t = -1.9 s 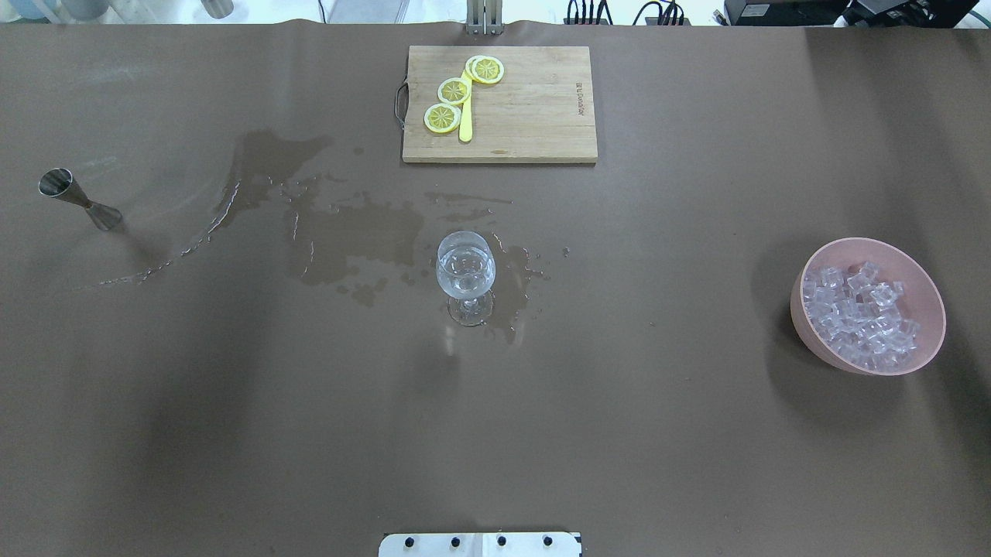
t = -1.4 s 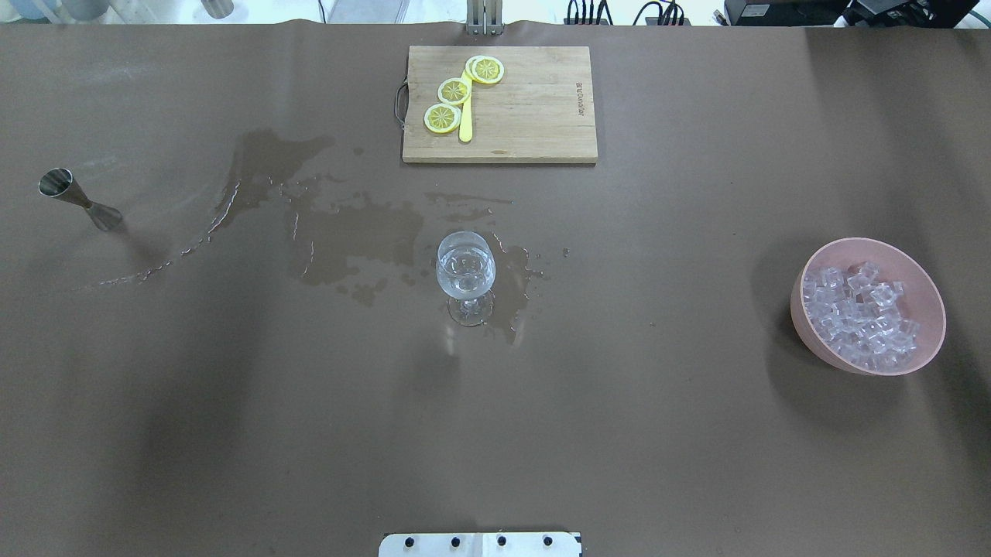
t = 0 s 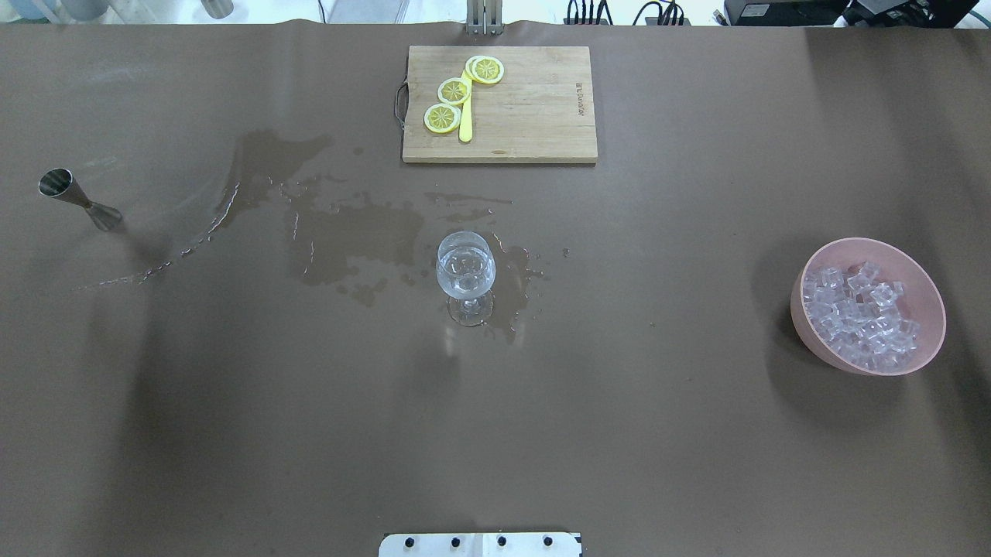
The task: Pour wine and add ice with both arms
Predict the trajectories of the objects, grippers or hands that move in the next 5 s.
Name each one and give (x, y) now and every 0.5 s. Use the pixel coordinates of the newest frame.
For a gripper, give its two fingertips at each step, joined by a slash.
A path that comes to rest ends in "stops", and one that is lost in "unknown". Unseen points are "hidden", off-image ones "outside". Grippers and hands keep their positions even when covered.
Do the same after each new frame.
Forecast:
robot's left gripper: outside outside outside/(20, 209) outside/(31, 216) (7, 190)/(50, 208) (22, 188)/(66, 206) (37, 194)/(80, 211) (41, 195)/(83, 213) (40, 193)/(82, 210) (39, 191)/(81, 208) (54, 201)/(95, 217)

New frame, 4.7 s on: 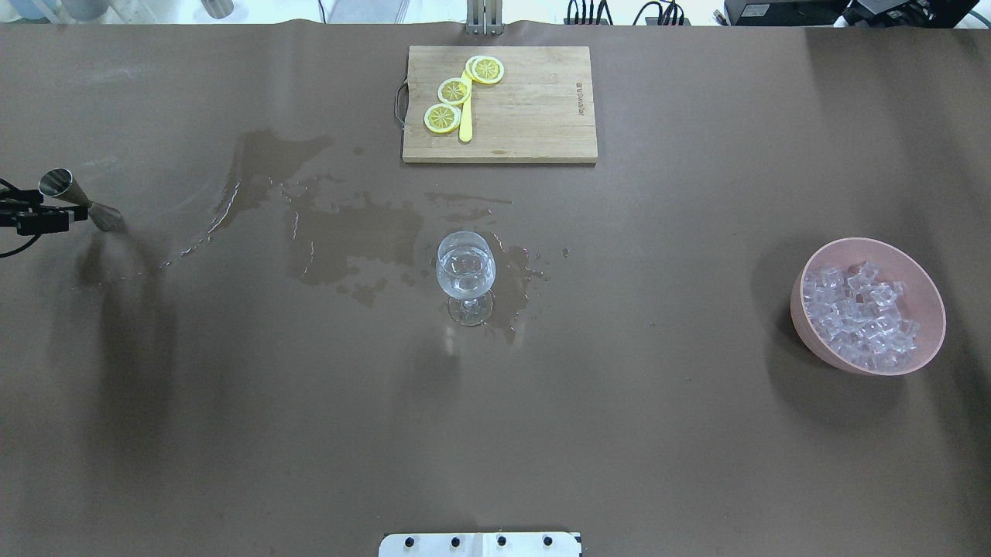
robot's left gripper: (45, 197)/(86, 213) (57, 200)/(97, 217) (57, 194)/(98, 210) (59, 189)/(101, 205) (65, 188)/(105, 202) (74, 188)/(108, 201) (78, 192)/(104, 201) (83, 193)/(102, 200) (89, 194)/(101, 198) (92, 193)/(102, 196) (97, 188)/(106, 192)

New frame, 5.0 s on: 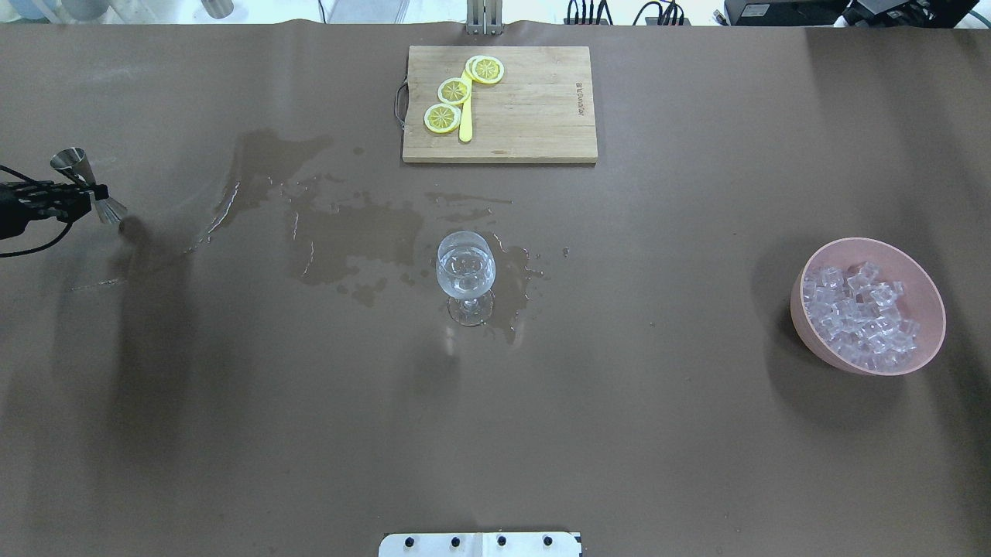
steel jigger: (88, 186) (96, 176) (104, 166) (108, 146) (126, 129) (159, 107) (190, 97) (230, 99) (274, 101) (315, 101) (351, 113)
robot's left gripper: (97, 188)/(107, 191) (104, 180)/(113, 184) (113, 168)/(123, 172) (115, 150)/(126, 154) (136, 132)/(147, 136) (170, 110)/(181, 116) (199, 97)/(210, 105) (231, 98)/(242, 106) (286, 106)/(295, 116) (323, 105)/(332, 116) (356, 117)/(364, 128)

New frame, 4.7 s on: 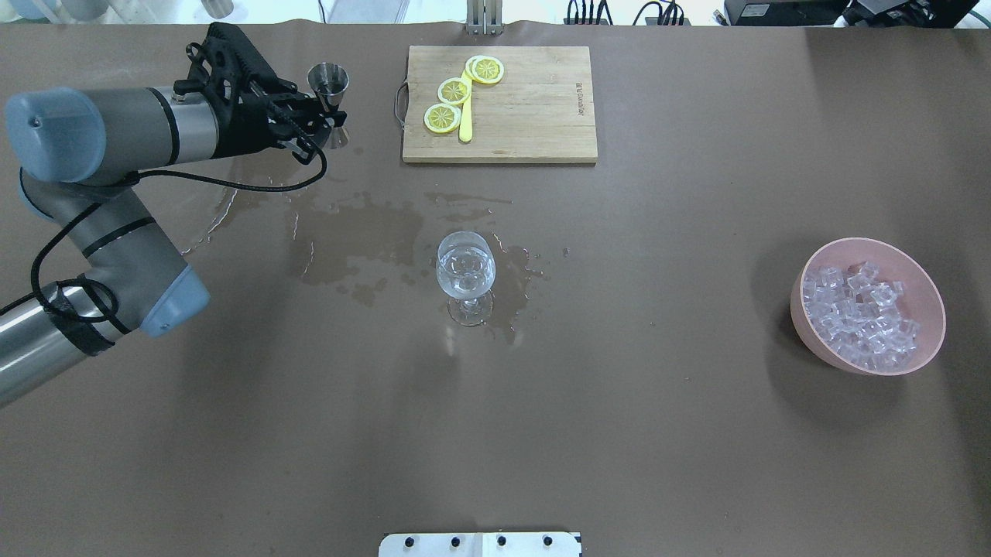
steel jigger: (330, 102) (369, 122) (391, 133) (405, 147) (407, 153) (407, 160) (413, 173) (416, 176) (421, 184) stops
robot's left gripper: (337, 108)/(346, 119) (376, 130)/(385, 142) (396, 140)/(404, 153) (409, 152)/(416, 166) (411, 156)/(417, 171) (411, 159)/(417, 174) (419, 171)/(425, 186) (424, 169)/(429, 185) (428, 176)/(432, 192) (429, 182)/(433, 198) (422, 173)/(425, 189)

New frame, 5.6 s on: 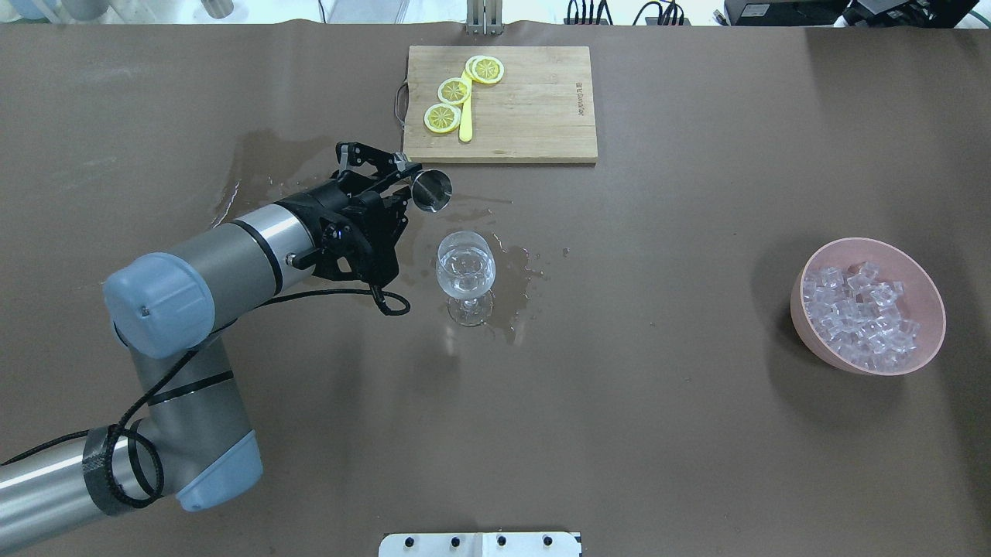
steel jigger: (418, 183) (418, 181) (416, 179) (414, 175) (418, 185) (422, 192) (424, 195) (421, 195) (416, 196) (414, 202) (408, 206)
robot's left gripper: (419, 168)/(422, 184) (419, 168)/(421, 184) (415, 162)/(418, 178) (412, 157)/(414, 173) (414, 166)/(416, 181) (423, 178)/(424, 193) (423, 178)/(424, 193) (421, 174)/(422, 188) (420, 168)/(421, 183) (410, 185)/(413, 200) (413, 202)/(417, 218)

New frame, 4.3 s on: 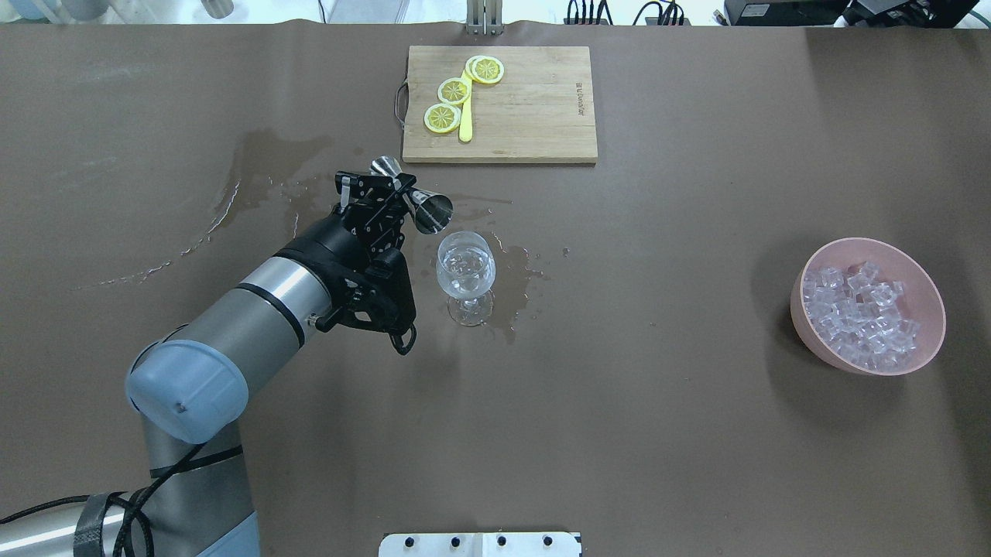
steel jigger: (413, 197) (416, 210) (383, 190) (337, 162) (243, 120) (169, 109) (105, 113) (60, 129) (17, 146) (0, 162) hidden
robot's left gripper: (412, 178)/(414, 193) (411, 191)/(414, 206) (400, 205)/(406, 221) (333, 166)/(341, 182) (242, 120)/(251, 133) (165, 114)/(178, 123) (105, 119)/(119, 125) (34, 116)/(47, 119) outside/(11, 134) outside outside
robot's right gripper: outside outside outside outside (923, 253)/outside (864, 265)/(928, 274) (850, 278)/(913, 289) (845, 298)/(907, 310) (844, 308)/(903, 320) (848, 317)/(905, 330) (849, 324)/(902, 335)

